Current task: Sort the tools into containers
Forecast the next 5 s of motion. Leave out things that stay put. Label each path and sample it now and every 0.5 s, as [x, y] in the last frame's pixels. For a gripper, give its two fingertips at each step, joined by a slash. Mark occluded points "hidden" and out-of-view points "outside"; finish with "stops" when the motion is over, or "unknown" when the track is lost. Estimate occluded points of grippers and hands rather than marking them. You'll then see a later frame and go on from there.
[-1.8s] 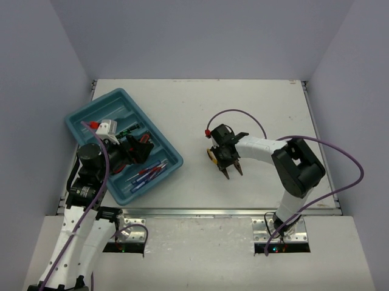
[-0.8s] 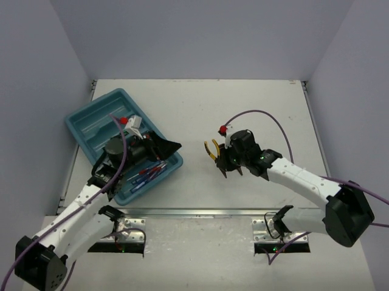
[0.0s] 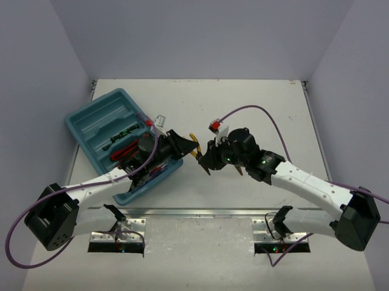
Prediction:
yellow-handled long-nose pliers: [198, 153] [198, 135] [118, 113] hidden [112, 116] stops
yellow-handled long-nose pliers: [233, 157] [233, 157] [233, 157] [233, 157] [233, 157] [233, 157] [233, 157] [232, 157] [230, 159] [228, 162] [226, 165]
left gripper: [198, 145]/[194, 142] [203, 130]/[200, 127] [120, 105]/[117, 104] [121, 111]/[118, 109] [128, 74]/[92, 62] [140, 117]/[112, 109] [150, 139]/[127, 125] [152, 143]/[129, 128] [159, 145]/[134, 128] stops
right gripper: [199, 162]/[203, 158] [197, 161]/[221, 166] [224, 170]/[246, 180] [224, 175]/[247, 184] [222, 174]/[243, 181] [230, 164]/[248, 157] [231, 166]/[245, 161] [233, 164]/[240, 161] [229, 165]/[237, 164] [227, 166]/[236, 165] [223, 163]/[234, 161]

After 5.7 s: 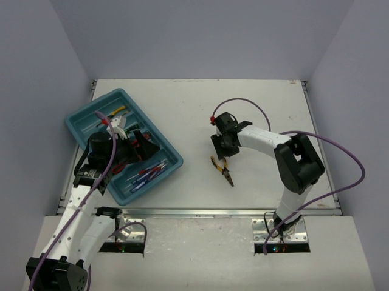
yellow-handled long-nose pliers: [223, 169] [223, 168] [218, 162] [208, 159] [200, 150] [158, 114] [93, 106] hidden hidden [105, 119] [105, 119]
left gripper: [160, 148]/[137, 130] [163, 149]/[138, 132] [179, 152]/[153, 135] [205, 148]/[187, 133] [200, 138]/[197, 136] [155, 104]/[152, 102] [99, 95]/[95, 94] [113, 97]/[96, 86] [124, 87]/[98, 72] [109, 71]/[93, 70] [114, 135]/[93, 137]
right gripper: [219, 159]/[231, 156] [223, 160]/[227, 159] [220, 153]/[224, 152] [210, 150]/[214, 149] [213, 150]/[220, 150] [227, 150]/[248, 160] [226, 167]/[247, 173] [225, 166]/[246, 172] [228, 164]/[248, 170] [240, 158]/[257, 163] [262, 158]/[277, 159]

